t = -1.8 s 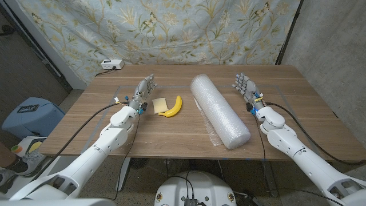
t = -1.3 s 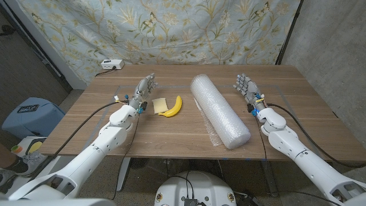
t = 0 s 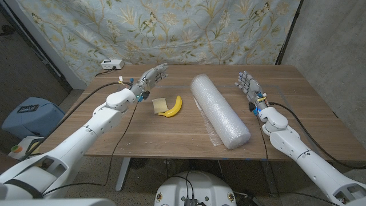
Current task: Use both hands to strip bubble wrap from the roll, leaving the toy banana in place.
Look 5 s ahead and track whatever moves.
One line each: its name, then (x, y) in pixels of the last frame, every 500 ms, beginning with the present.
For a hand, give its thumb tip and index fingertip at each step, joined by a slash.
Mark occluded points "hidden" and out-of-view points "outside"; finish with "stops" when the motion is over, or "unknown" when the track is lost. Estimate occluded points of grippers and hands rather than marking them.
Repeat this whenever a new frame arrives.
left robot hand: (166, 64)/(168, 67) (173, 62)/(174, 64) (181, 63)/(182, 59) (190, 66)/(190, 57) (196, 70)/(198, 59) (198, 75)/(205, 62) (199, 81)/(211, 68) (199, 85)/(214, 72) (200, 88)/(215, 76) (202, 91)/(217, 79) (204, 92)/(221, 81)
right robot hand: (245, 72)/(240, 73) (245, 70)/(240, 72) (245, 69)/(240, 70) (247, 68)/(242, 70) (248, 68)/(243, 69) (249, 68)/(244, 70) (250, 69)/(246, 70) (252, 67)/(247, 69) (254, 66)/(249, 68) (256, 64)/(252, 66) (258, 64)/(253, 66)

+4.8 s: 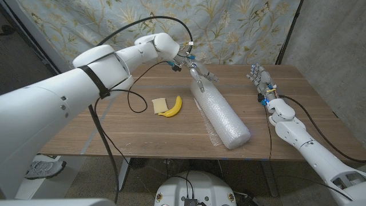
left robot hand: (203, 92)/(219, 80) (206, 92)/(224, 81) (209, 93)/(226, 82) (212, 95)/(228, 84) (214, 97)/(231, 87) (213, 101)/(232, 93) (208, 104)/(228, 97) (207, 104)/(228, 97) (210, 102)/(231, 94) (213, 102)/(234, 95) (211, 105)/(233, 100)
right robot hand: (257, 64)/(253, 66) (259, 65)/(254, 67) (260, 66)/(256, 68) (262, 66)/(257, 69) (264, 68)/(259, 71) (265, 68)/(260, 71) (265, 69)/(260, 72) (267, 71)/(262, 74) (270, 73)/(265, 76) (273, 73)/(268, 76) (274, 74)/(269, 77)

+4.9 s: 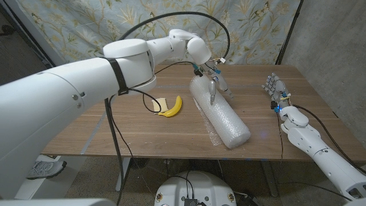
bubble wrap roll: (220, 112) (220, 112) (218, 112) (217, 113) (215, 114) (214, 115) (213, 115) (213, 116) (212, 116) (212, 115) (212, 113)
left robot hand: (212, 104)/(233, 99) (211, 106)/(233, 102) (209, 108)/(230, 105) (206, 110)/(228, 106) (203, 111)/(225, 107) (202, 112)/(224, 108) (202, 113)/(224, 108) (203, 115)/(224, 109) (203, 116)/(222, 109) (203, 115)/(222, 107) (204, 112)/(222, 103)
right robot hand: (273, 74)/(269, 77) (275, 75)/(271, 78) (276, 77)/(273, 80) (276, 78)/(272, 82) (275, 81)/(271, 84) (275, 82)/(271, 86) (276, 83)/(272, 86) stops

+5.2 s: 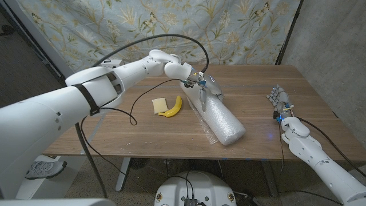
bubble wrap roll: (212, 112) (212, 110) (212, 109) (213, 108) (214, 105) (216, 102) (218, 98) (223, 93) (229, 87) (236, 79) (240, 73)
left robot hand: (204, 111)/(222, 102) (205, 109)/(223, 100) (205, 108)/(222, 98) (205, 107)/(223, 97) (207, 105)/(223, 94) (209, 102)/(224, 89) (211, 98)/(225, 85) (216, 94)/(229, 79) (223, 88)/(233, 71) (230, 83)/(234, 63) (234, 79)/(234, 58)
right robot hand: (277, 85)/(273, 88) (278, 85)/(274, 88) (279, 83)/(275, 86) (281, 79)/(277, 82) (280, 77)/(276, 80) (279, 75)/(274, 79) stops

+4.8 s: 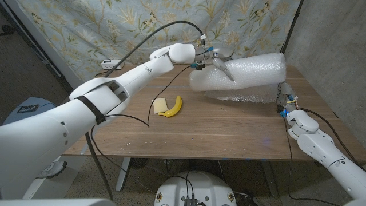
bubble wrap roll: (240, 75) (241, 71) (242, 68) (241, 67) (235, 66) (230, 66) (227, 69) (226, 72) (224, 74) (223, 77) (221, 80)
left robot hand: (234, 81)/(234, 59) (235, 76)/(234, 57) (237, 72)/(234, 55) (237, 70)/(231, 55) (232, 67)/(226, 56) (228, 65)/(221, 58) (225, 65)/(218, 61) (224, 66)/(218, 65) (222, 67)/(217, 68) (220, 68)/(216, 70) (219, 70)/(215, 73)
right robot hand: (277, 77)/(273, 80) (277, 76)/(272, 80) (276, 77)/(272, 80) (276, 77)/(272, 80) (274, 75)/(270, 78) (274, 71)/(270, 74) (274, 69)/(269, 72) (271, 70)/(266, 73) (268, 70)/(264, 73) (266, 70)/(262, 73) (265, 70)/(261, 73)

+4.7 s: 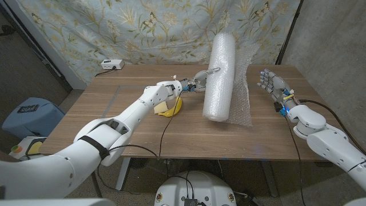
bubble wrap roll: (222, 78) (221, 81) (219, 83) (216, 84) (215, 83) (216, 83) (217, 83) (218, 84) (220, 85) stops
right robot hand: (265, 70)/(261, 73) (264, 70)/(261, 74) (263, 71)/(261, 75) (259, 72)/(259, 77) (254, 74)/(255, 82) (248, 75)/(252, 85) (244, 76)/(250, 85) (241, 76)/(247, 84) (238, 76)/(244, 84) (234, 77)/(240, 84) (233, 78)/(239, 84)

